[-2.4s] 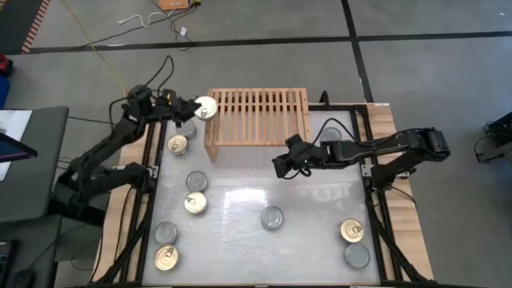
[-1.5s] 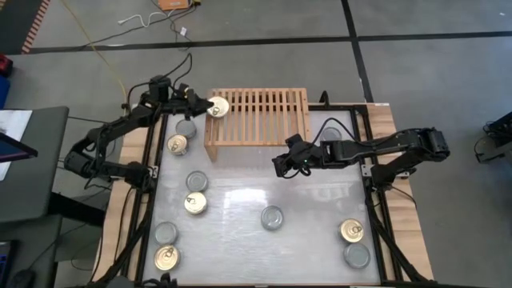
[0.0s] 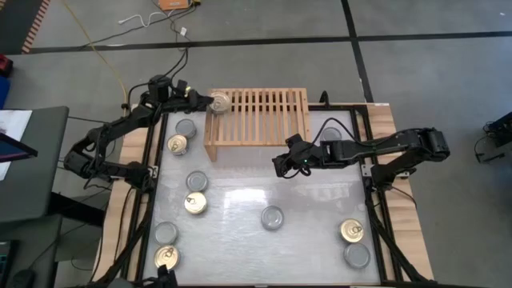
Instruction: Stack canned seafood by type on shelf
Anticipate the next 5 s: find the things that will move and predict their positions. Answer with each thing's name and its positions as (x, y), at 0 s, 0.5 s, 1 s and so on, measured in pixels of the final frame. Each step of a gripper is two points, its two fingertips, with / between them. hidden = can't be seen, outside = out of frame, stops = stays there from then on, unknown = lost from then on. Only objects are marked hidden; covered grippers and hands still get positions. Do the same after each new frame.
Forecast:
robot's left gripper: (211, 102)/(214, 99) (210, 103)/(214, 99) (211, 103)/(214, 100) (210, 102)/(214, 101) (206, 99)/(210, 97) (197, 102)/(202, 99) (192, 117)/(198, 116) (207, 146)/(214, 148) (231, 182)/(237, 184) (248, 214)/(254, 216) (256, 228)/(263, 232)
robot's right gripper: (272, 161)/(277, 158) (272, 160)/(277, 157) (273, 159)/(277, 157) (273, 159)/(277, 157) (273, 159)/(277, 157) (274, 161)/(279, 159) (278, 166)/(283, 163) (284, 179)/(289, 175) (289, 196)/(293, 191) (285, 200)/(289, 196) (281, 204)/(281, 204)

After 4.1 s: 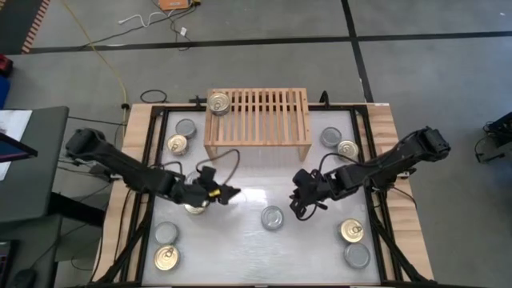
robot's left gripper: (235, 188)/(241, 190) (250, 218)/(256, 220) (257, 228)/(264, 231) (262, 223)/(269, 225) (264, 211)/(271, 213) (266, 214)/(273, 214) (267, 228)/(274, 230) (262, 221)/(271, 223) (259, 211)/(268, 215) (235, 199)/(244, 207) (220, 203)/(229, 212)
robot's right gripper: (290, 198)/(294, 193) (285, 200)/(288, 196) (280, 203)/(281, 202) (278, 204)/(278, 203) (283, 217)/(284, 216) (292, 215)/(293, 214) (279, 206)/(280, 205) (277, 206)/(277, 205) (286, 208)/(287, 207) (280, 231)/(280, 231) (265, 230)/(265, 230)

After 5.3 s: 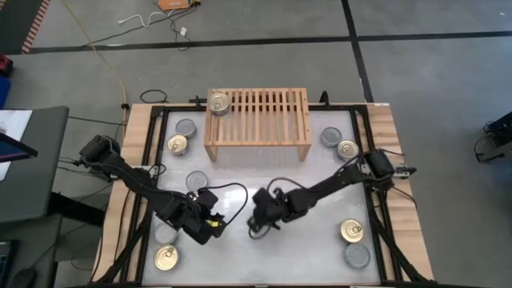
robot's left gripper: (215, 208)/(224, 217) (214, 209)/(224, 218) (220, 209)/(230, 215) (244, 216)/(252, 225) (249, 212)/(258, 220) (246, 206)/(254, 216) (249, 206)/(257, 214) (252, 204)/(260, 212) (252, 197)/(261, 204) (255, 193)/(264, 199) (261, 193)/(270, 199)
robot's right gripper: (255, 209)/(255, 208) (262, 197)/(263, 197) (293, 196)/(293, 196) (271, 202)/(272, 201) (271, 201)/(271, 201) (274, 201)/(274, 200) (292, 205)/(292, 205) (274, 206)/(274, 205) (275, 205)/(276, 205) (277, 214)/(277, 214) (281, 212)/(281, 211)

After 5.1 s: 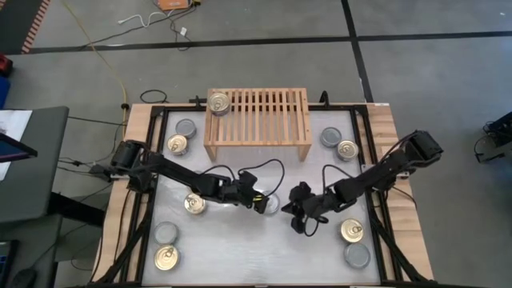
silver can: (269, 203) (269, 203) (268, 203) (266, 205) (264, 207) (263, 208) (263, 208) (263, 207) (262, 209) stops
robot's left gripper: (260, 193)/(269, 198) (250, 199)/(260, 203) (250, 199)/(260, 203) (250, 197)/(260, 202) (250, 197)/(260, 201) (248, 206)/(258, 210) (252, 213)/(260, 214) (252, 215)/(260, 216) (259, 204)/(266, 204) (262, 200)/(269, 200) (262, 200)/(269, 201)
robot's right gripper: (281, 209)/(282, 208) (280, 202)/(283, 199) (278, 201)/(284, 196) (277, 197)/(280, 195) (273, 205)/(275, 204) (273, 205)/(275, 203) (274, 205)/(275, 204) stops

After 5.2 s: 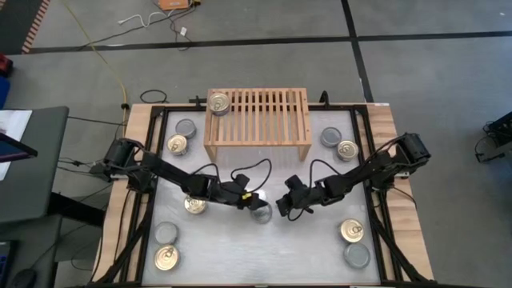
robot's left gripper: (260, 203)/(267, 205) (253, 211)/(260, 215) (238, 200)/(245, 208) (236, 203)/(242, 211) (236, 202)/(243, 208) (246, 207)/(254, 211) (246, 205)/(254, 209) (246, 205)/(254, 209) (246, 205)/(254, 209) (245, 207)/(254, 210) (247, 211)/(255, 214)
robot's right gripper: (276, 203)/(277, 202) (277, 204)/(277, 204) (276, 201)/(276, 201) (277, 205)/(278, 204) (277, 206)/(278, 205) (279, 206)/(280, 205) (276, 206)/(280, 203) (268, 212)/(277, 206) (268, 212)/(273, 209) (270, 210)/(271, 210) (272, 210)/(272, 210)

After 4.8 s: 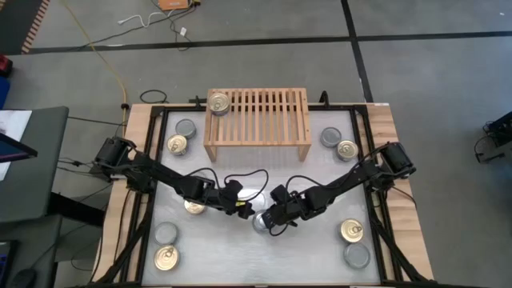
robot's left gripper: (247, 209)/(255, 212) (247, 212)/(255, 215) (246, 213)/(255, 216) (246, 213)/(254, 216) (246, 213)/(254, 216) (246, 215)/(254, 218) (246, 217)/(254, 219) (243, 219)/(249, 225) (241, 223)/(247, 231) (236, 229)/(240, 240) (244, 235)/(249, 247)
robot's right gripper: (270, 210)/(271, 210) (275, 213)/(275, 213) (273, 207)/(275, 206) (266, 216)/(273, 210) (264, 222)/(270, 217) (270, 216)/(271, 215) (274, 214)/(275, 214) (271, 213)/(274, 210) (267, 223)/(273, 216) (268, 222)/(269, 221) (270, 213)/(270, 212)

